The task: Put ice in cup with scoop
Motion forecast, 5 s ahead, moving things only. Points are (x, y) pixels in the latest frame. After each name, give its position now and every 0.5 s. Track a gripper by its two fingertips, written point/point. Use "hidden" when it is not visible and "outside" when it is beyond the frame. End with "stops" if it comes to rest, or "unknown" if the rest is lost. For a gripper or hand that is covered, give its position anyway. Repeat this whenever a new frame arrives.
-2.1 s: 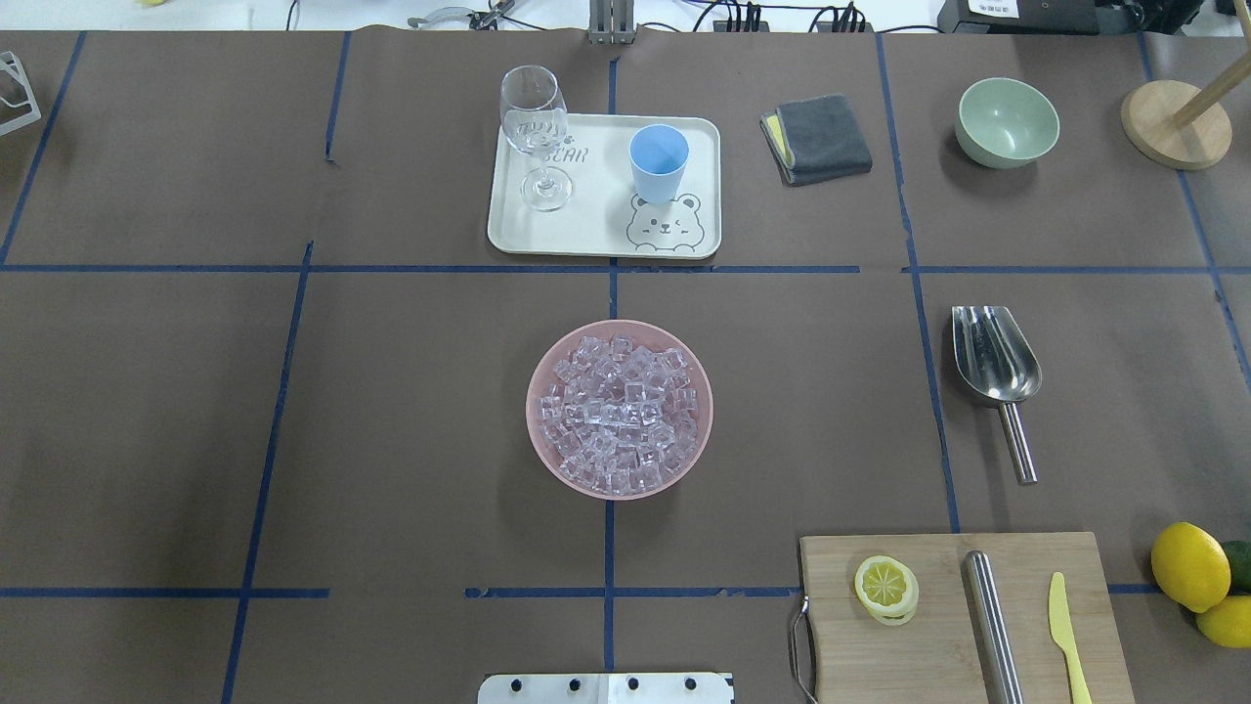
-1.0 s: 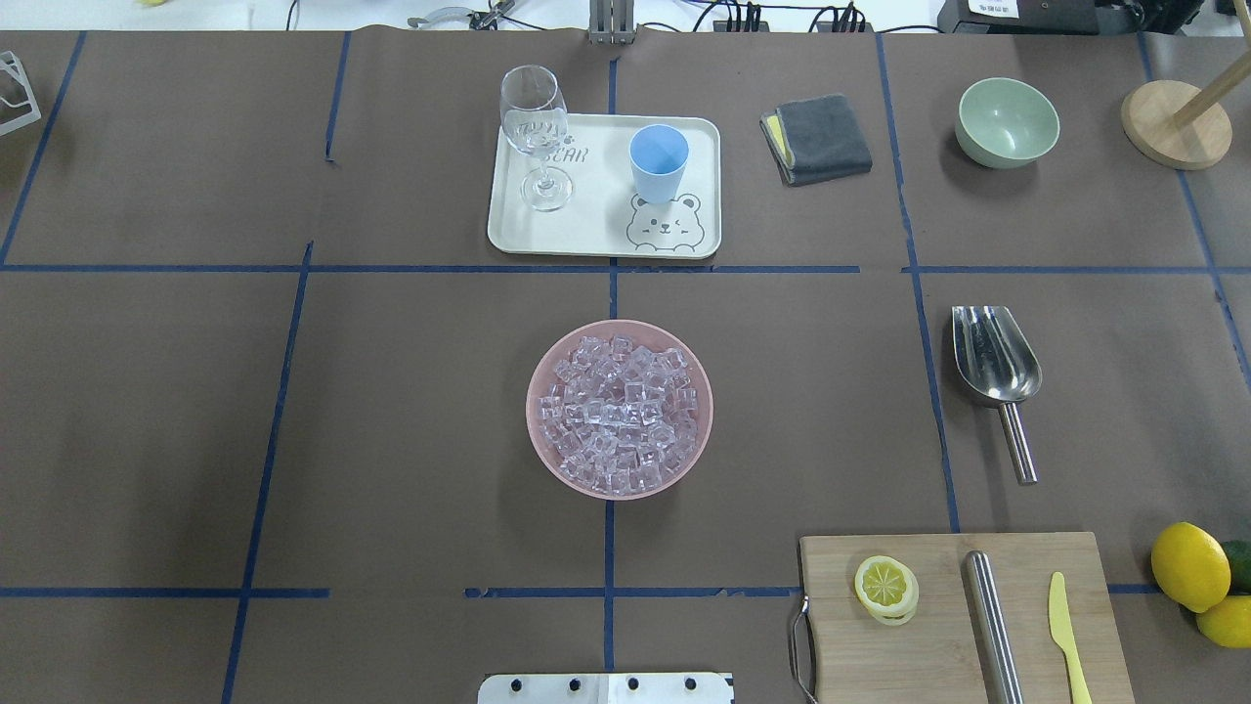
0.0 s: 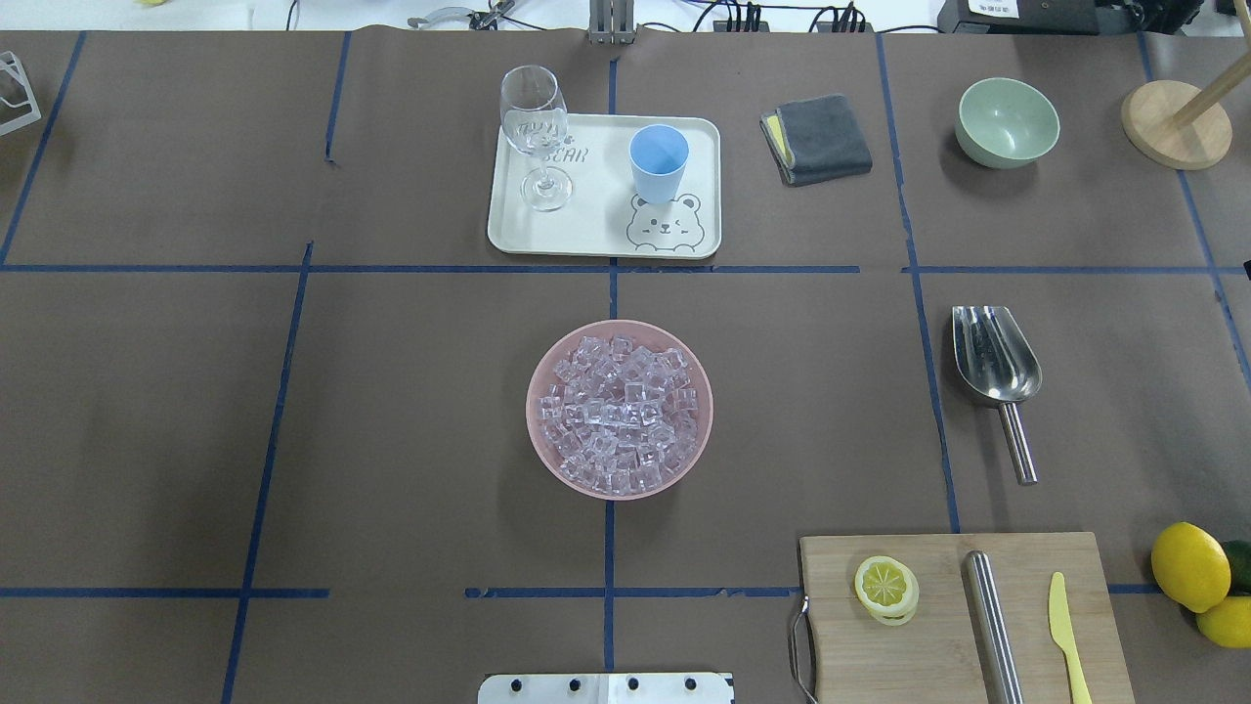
metal ice scoop: (999, 372) (999, 372) (999, 372) (999, 372) (999, 372) (999, 372) (999, 372) (1000, 369) (1003, 364) (967, 349) (922, 344)
robot's left gripper: outside outside (61, 217)/(93, 268) (271, 243)/(285, 303) (406, 300)/(414, 366) (442, 342)/(445, 409) (465, 381)/(463, 448) (491, 399)/(488, 466) (500, 397)/(497, 464) (512, 404)/(509, 473) (518, 407)/(514, 477)
robot's right gripper: (1248, 275)/outside (1188, 288)/outside (1103, 347)/(1175, 349) (1032, 401)/(1105, 407) (993, 450)/(1070, 456) (970, 451)/(1046, 458) (972, 458)/(1043, 465) (984, 455)/(1023, 460) (992, 446)/(1010, 448) (972, 439)/(990, 436) (961, 430)/(976, 423)

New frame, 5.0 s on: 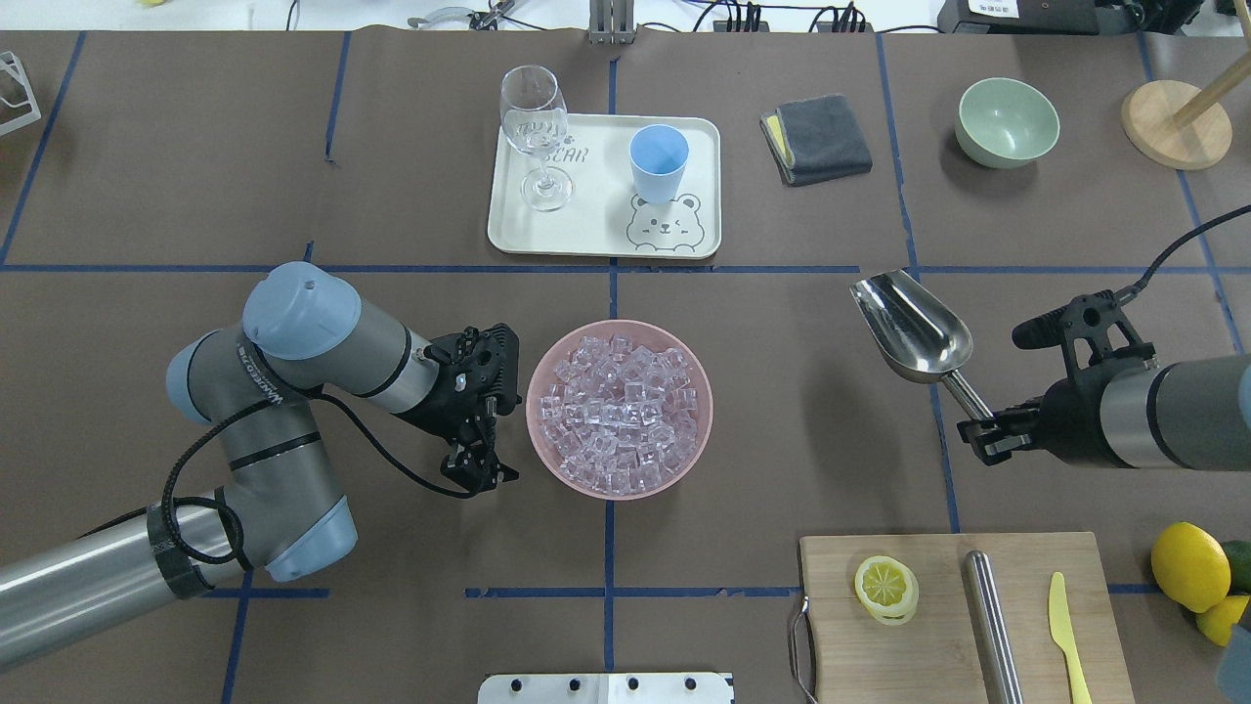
metal ice scoop: (925, 344) (857, 341) (818, 334) (783, 371) (764, 408) (750, 424) (734, 432) (720, 435) (706, 437) (692, 438) (685, 439)
robot's right gripper: (961, 431)/(976, 424) (930, 424)/(942, 412) (898, 400)/(909, 384) (872, 428)/(882, 410) (872, 468)/(882, 447) (860, 479)/(871, 458) (841, 483)/(851, 462) (826, 480)/(836, 459) (804, 474)/(813, 453) (795, 472)/(804, 451) (793, 473)/(802, 452)

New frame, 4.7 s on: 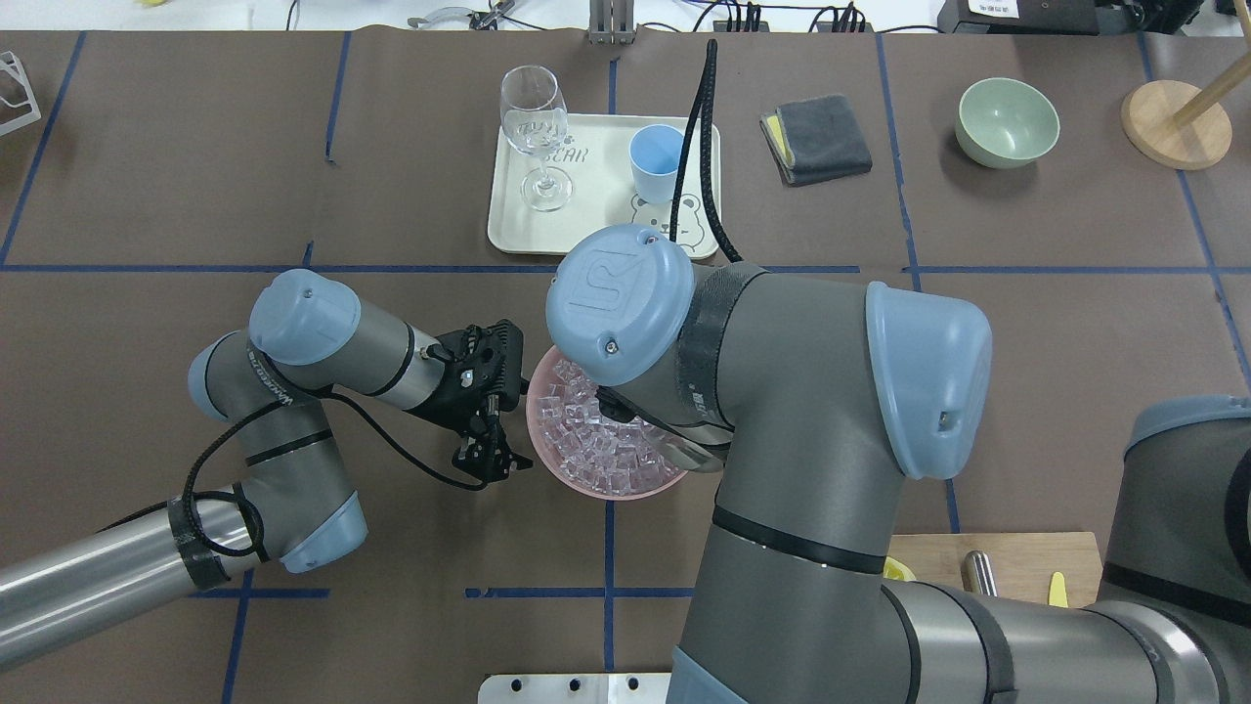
metal ice scoop: (688, 438) (683, 440) (676, 441) (669, 443) (665, 445) (662, 444) (661, 439) (663, 436) (664, 431) (665, 421) (665, 408)
robot's right gripper: (794, 472)/(803, 451) (791, 476)/(800, 455) (775, 478)/(784, 458) (771, 482)/(779, 462) (771, 491)/(778, 472) (766, 494)/(774, 476) (758, 490)/(767, 472) stops

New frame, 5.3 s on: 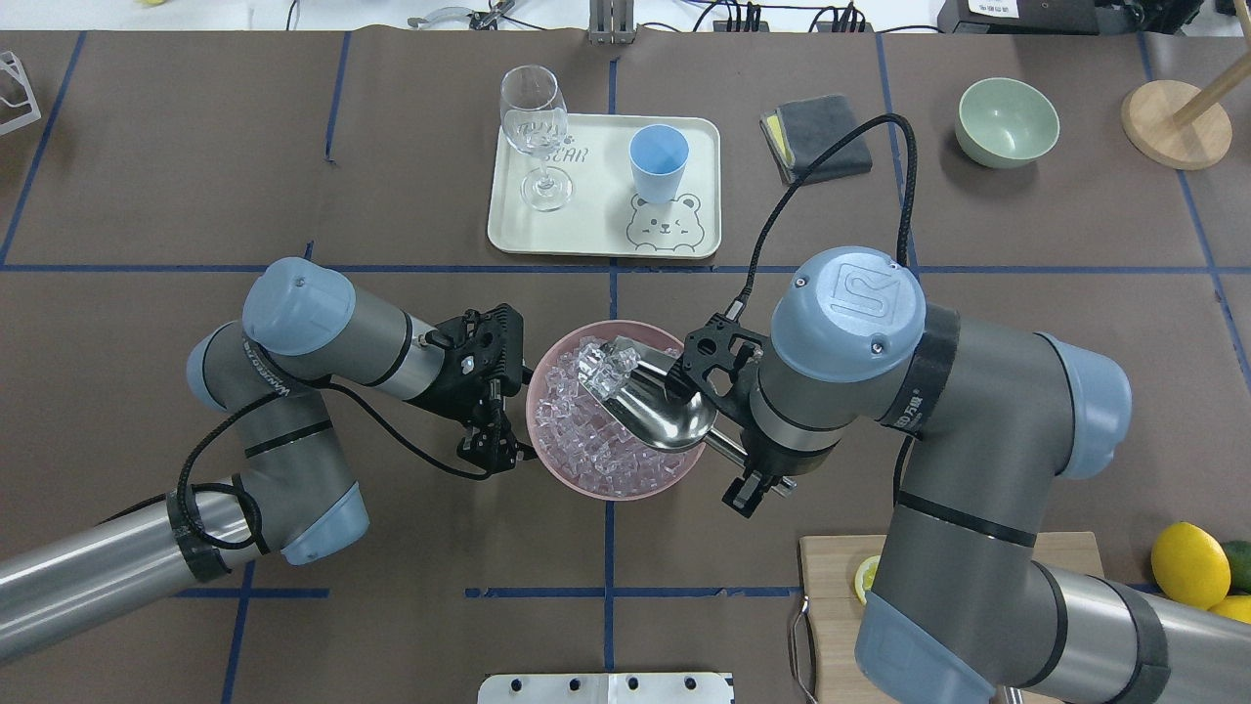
metal ice scoop: (665, 403) (684, 333) (704, 264) (724, 195) (715, 169) (708, 158) hidden hidden hidden hidden (785, 172)
robot's right gripper: (752, 490)/(763, 474) (767, 469)/(780, 455) (804, 396)/(819, 385) (779, 301)/(796, 293) (768, 259)/(784, 250) (767, 240)/(782, 230) (787, 232)/(800, 220) (796, 224)/(810, 212) (799, 218)/(812, 205) (794, 210)/(808, 197) (862, 252)/(877, 240)

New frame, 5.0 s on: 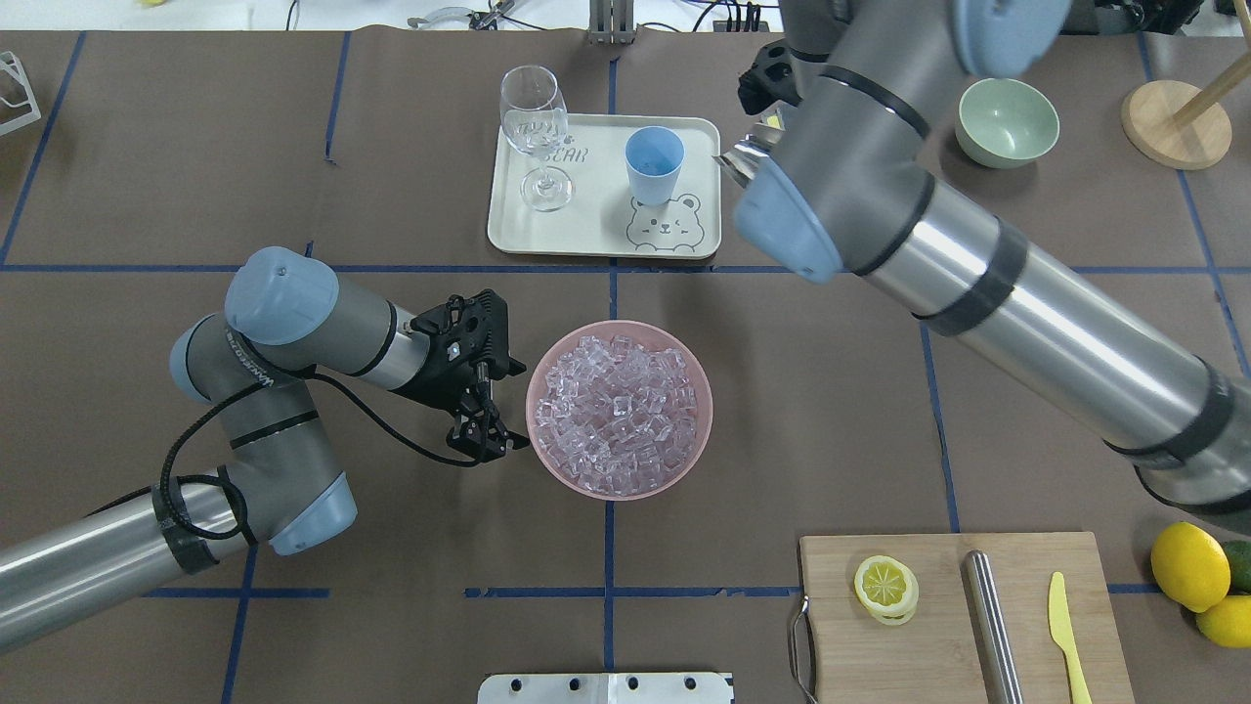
metal ice scoop: (780, 170) (911, 211) (1011, 254) (1048, 305) (1006, 336) (990, 354) stops
robot's left gripper: (523, 376)/(525, 444) (486, 348)/(491, 416) (363, 309)/(376, 373) (203, 288)/(236, 341) (113, 296)/(155, 344) (94, 291)/(139, 337) (93, 288)/(138, 334) (83, 281)/(130, 327) outside/(53, 289) outside outside
robot's right gripper: (858, 250)/(873, 238) (967, 313)/(986, 304) (1035, 364)/(1054, 361) (1066, 408)/(1085, 405) (1010, 439)/(1028, 438) (999, 454)/(1017, 453) (996, 458)/(1014, 457) (984, 458)/(1022, 455) (983, 413)/(1063, 412) (1062, 337)/(1146, 342) (1164, 310)/(1248, 312)

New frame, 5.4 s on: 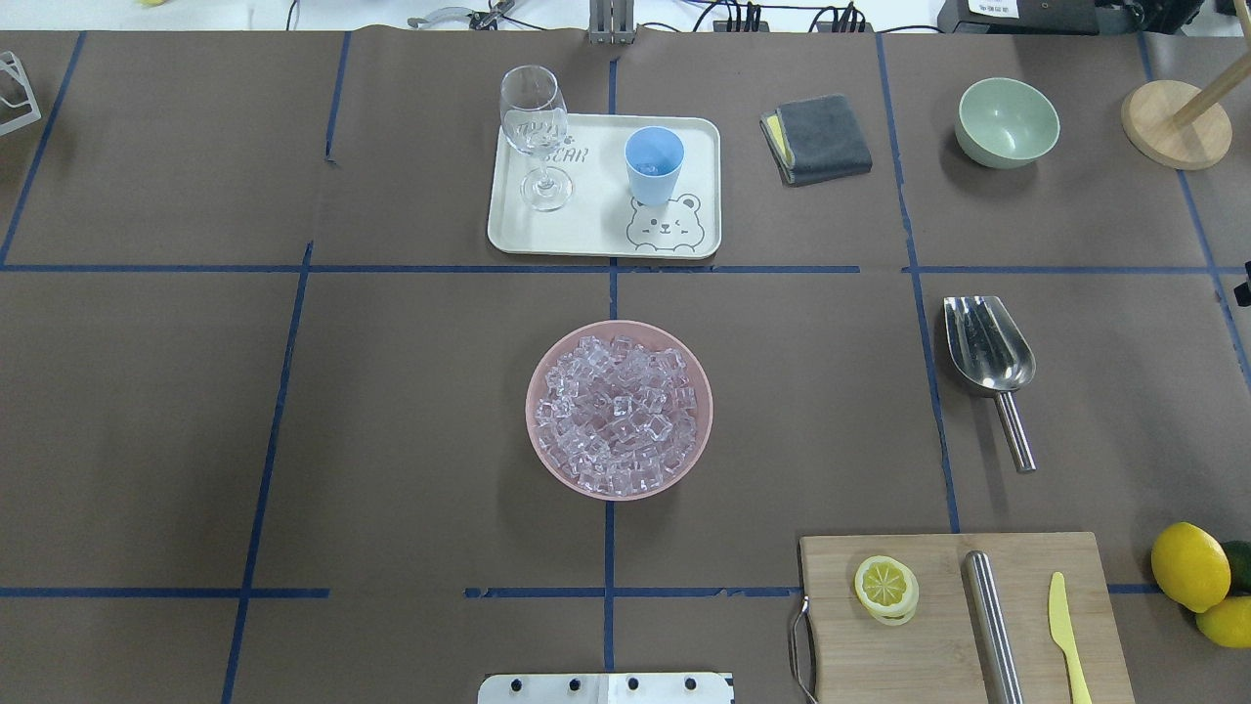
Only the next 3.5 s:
robot's right gripper: (1237, 301)/outside outside outside outside outside outside (1248, 306)/outside (1247, 310)/outside

